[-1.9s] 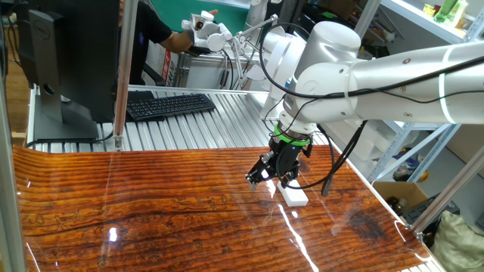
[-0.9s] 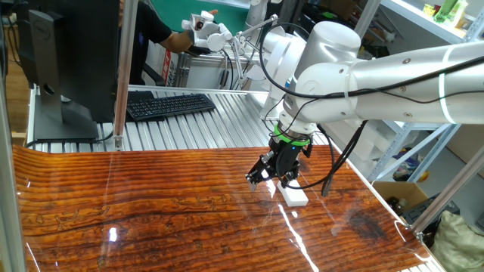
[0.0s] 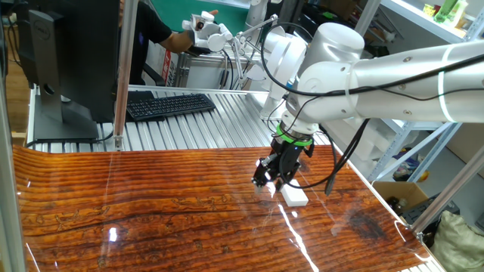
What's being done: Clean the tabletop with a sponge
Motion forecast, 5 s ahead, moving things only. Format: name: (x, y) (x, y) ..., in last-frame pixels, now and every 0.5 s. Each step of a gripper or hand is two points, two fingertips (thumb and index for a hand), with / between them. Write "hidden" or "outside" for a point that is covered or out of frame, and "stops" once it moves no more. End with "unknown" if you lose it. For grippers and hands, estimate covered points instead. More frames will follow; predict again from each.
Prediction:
operator's hand: (218, 11)/(203, 25) (218, 12)/(204, 26) (221, 13)/(206, 28) (223, 14)/(209, 28) (225, 13)/(211, 27) (228, 12)/(215, 25) (232, 11)/(218, 24) (233, 10)/(221, 23) stops
gripper: (257, 193)/(276, 190) (263, 193)/(270, 192) (267, 193)/(267, 193) (276, 194)/(276, 194) (282, 187)/(282, 187) (286, 181)/(286, 181) (290, 176)/(290, 176) stops

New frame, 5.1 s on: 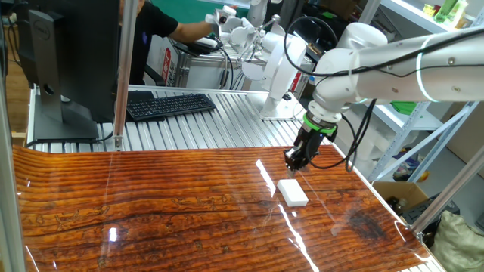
operator's hand: (236, 7)/(224, 20) (231, 3)/(219, 13) (224, 0)/(213, 6) (220, 0)/(209, 9) (219, 0)/(208, 11) (219, 0)/(208, 12) (222, 0)/(211, 12) (225, 0)/(214, 11) (227, 2)/(215, 15) (228, 5)/(214, 18) (227, 6)/(212, 19)
gripper: (289, 176)/(289, 176) (289, 176)/(289, 176) (291, 177)/(291, 177) (291, 176)/(291, 176) (290, 176)/(290, 176) (289, 173)/(289, 173) (289, 164)/(289, 164) (291, 157)/(291, 157) (290, 160)/(290, 160) (286, 165)/(286, 165) (281, 164)/(281, 164)

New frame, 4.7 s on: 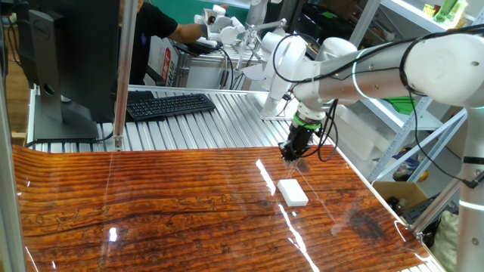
operator's hand: (228, 6)/(213, 19) (226, 5)/(212, 18) (225, 5)/(211, 18) (226, 7)/(212, 20) (228, 8)/(214, 22) (227, 8)/(213, 21) (225, 7)/(212, 20) (221, 4)/(208, 18) (217, 2)/(204, 15) (219, 3)/(206, 17) (221, 6)/(207, 19)
gripper: (286, 166)/(286, 166) (280, 163)/(280, 163) (278, 159)/(278, 159) (287, 167)/(287, 167) (285, 168)/(285, 168) (286, 168)/(286, 168) (286, 168)/(286, 168) (286, 168)/(286, 168) (286, 168)/(286, 168) (289, 170)/(289, 170) (292, 176)/(292, 176)

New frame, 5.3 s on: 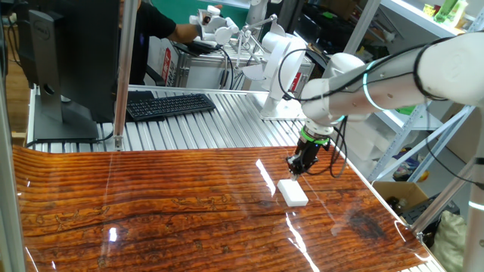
gripper: (294, 180)/(294, 180) (295, 183)/(295, 183) (295, 184)/(295, 184) (293, 185)/(297, 184) (289, 186)/(301, 184) (289, 186)/(301, 184) (289, 186)/(301, 184) (289, 186)/(301, 184) (289, 186)/(301, 184) (277, 192)/(296, 190) (277, 188)/(302, 188)

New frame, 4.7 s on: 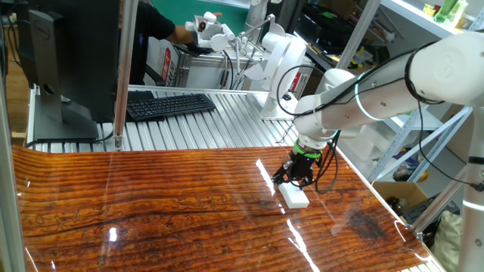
gripper: (276, 189)/(299, 189) (278, 189)/(302, 188) (279, 189)/(303, 188) (279, 191)/(303, 189) (280, 191)/(301, 191) (282, 193)/(298, 192) (285, 193)/(294, 193) (288, 193)/(291, 193) (289, 193)/(291, 193) (286, 195)/(289, 195) (281, 197)/(284, 197)

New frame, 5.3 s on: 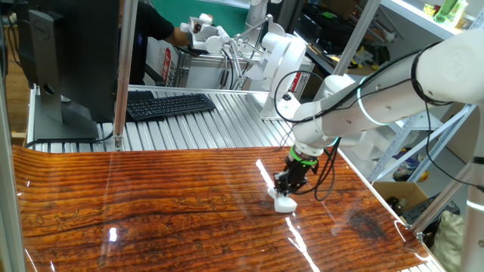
white sponge: (282, 199) (274, 202) (268, 204) (259, 208) (256, 211) (252, 214) (250, 212) stops
operator's hand: (212, 17)/(199, 27) (207, 17)/(193, 27) (203, 17)/(189, 27) (197, 17)/(183, 27) (196, 15)/(181, 26) stops
gripper: (279, 198)/(282, 198) (271, 200)/(275, 200) (264, 202)/(267, 202) (258, 206)/(261, 206) (253, 208)/(257, 208) (249, 211)/(252, 212) (246, 211)/(250, 212) stops

